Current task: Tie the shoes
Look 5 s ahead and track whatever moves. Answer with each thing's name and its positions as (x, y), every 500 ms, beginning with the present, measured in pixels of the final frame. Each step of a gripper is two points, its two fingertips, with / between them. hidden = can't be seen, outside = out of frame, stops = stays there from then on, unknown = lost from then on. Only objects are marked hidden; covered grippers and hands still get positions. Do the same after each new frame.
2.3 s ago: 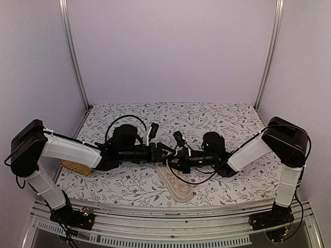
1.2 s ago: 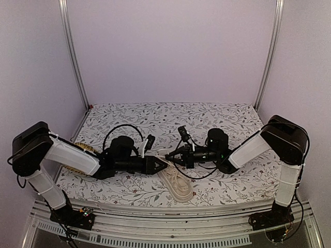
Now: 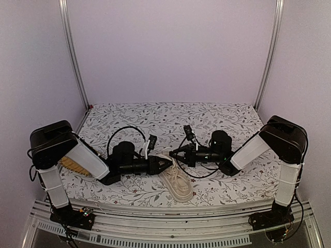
robot's left gripper: (168, 162)/(172, 163) (170, 163)/(172, 163) (165, 169)/(168, 170) (159, 163)/(164, 162) (166, 156)/(169, 155) (166, 157)/(166, 157) (163, 157)/(167, 154) (168, 156)/(170, 154) (167, 153)/(167, 153) stops
robot's right gripper: (170, 154)/(171, 153) (171, 153)/(171, 153) (171, 153)/(171, 153) (172, 147)/(172, 147) (171, 148)/(171, 147) (169, 148)/(169, 147) (171, 147)/(171, 147) (172, 149)/(172, 149) (169, 149)/(169, 149) (168, 157)/(168, 157) (169, 166)/(170, 165)

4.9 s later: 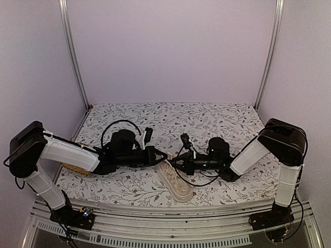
beige sneaker: (174, 176) (174, 175) (171, 170) (168, 168) stops
white shoelace: (174, 173) (174, 172) (170, 166) (167, 164) stops
robot's left gripper: (166, 156)/(166, 156) (168, 153)/(168, 153) (168, 154)/(168, 154) (167, 152)/(167, 152) (165, 156)/(169, 154) (157, 162)/(162, 160) (155, 159)/(159, 158) (156, 156)/(159, 155) (155, 159)/(157, 157) (162, 158)/(164, 156) (164, 158)/(166, 156)
robot's right gripper: (169, 163)/(169, 162) (167, 164)/(167, 164) (164, 154)/(165, 154) (159, 160)/(159, 160) (162, 163)/(162, 162) stops

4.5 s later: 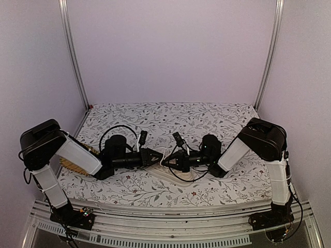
robot's left gripper: (162, 158)/(164, 156) (164, 158)/(166, 156) (164, 157)/(166, 155) (166, 158)/(167, 157) (167, 157)/(167, 157) (162, 156)/(162, 156) (159, 157)/(159, 157) (158, 158)/(158, 158) (155, 156)/(155, 156) (152, 164)/(152, 164) (151, 173)/(151, 173)
robot's right gripper: (162, 163)/(162, 162) (163, 163)/(163, 163) (163, 163)/(162, 162) (162, 163)/(162, 162) (163, 162)/(163, 162) (170, 158)/(172, 154) (156, 158)/(162, 154) (157, 157)/(159, 156) (163, 155)/(163, 155) (170, 153)/(171, 153) (163, 144)/(171, 140)

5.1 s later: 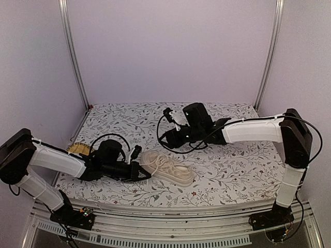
beige sneaker: (168, 168) (168, 168) (168, 168) (170, 168) (172, 166) stops
white shoelace: (163, 166) (162, 169) (161, 171) (164, 168) (169, 163) (169, 161) (168, 162) (167, 162) (167, 161) (167, 159) (168, 159)
robot's left gripper: (151, 177)/(151, 177) (147, 183)/(147, 183) (147, 182)/(147, 182) (149, 176)/(149, 176) (158, 160)/(158, 160) (150, 159)/(150, 159) (145, 167)/(145, 167) (145, 166)/(145, 166) (147, 164)/(147, 164) (137, 157)/(137, 157) (128, 163)/(128, 163)
robot's right gripper: (159, 141)/(167, 137) (151, 162)/(156, 155) (151, 163)/(153, 160) (154, 149)/(154, 148) (179, 144)/(180, 144) (189, 150)/(192, 149) (185, 148)/(193, 148) (182, 156)/(186, 152) (174, 157)/(176, 154) (188, 147)/(189, 147) (200, 144)/(201, 144)

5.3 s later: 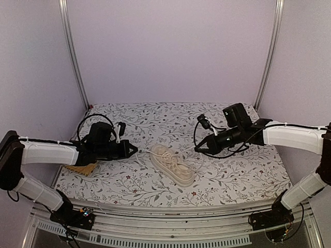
robot's left gripper: (137, 150)/(137, 150) (160, 122)/(160, 122) (170, 123)/(170, 123) (170, 124)/(172, 125) (159, 163)/(166, 166) (156, 170)/(163, 174) (160, 172)/(162, 173) (162, 165)/(162, 165) (153, 165)/(153, 165) (155, 165)/(155, 165) (166, 155)/(166, 155)
robot's right gripper: (195, 150)/(196, 150) (170, 174)/(171, 172) (177, 133)/(185, 129) (172, 130)/(173, 129) (179, 135)/(180, 135) (179, 133)/(179, 133) (180, 134)/(180, 134) (193, 131)/(193, 131) (205, 142)/(206, 142) (207, 151)/(207, 151) (193, 132)/(194, 132)

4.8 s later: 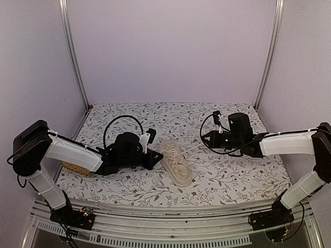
robot's left gripper: (162, 156)/(162, 156) (167, 154)/(167, 154) (165, 156)/(165, 156) (166, 155)/(166, 155) (166, 155)/(166, 155) (165, 154)/(168, 155) (150, 157)/(158, 159) (158, 162)/(165, 164) (161, 169)/(166, 171) (160, 166)/(160, 166) (160, 166)/(160, 166)
robot's right gripper: (202, 138)/(203, 138) (174, 131)/(174, 131) (163, 137)/(171, 136) (172, 148)/(176, 144) (170, 154)/(172, 151) stops

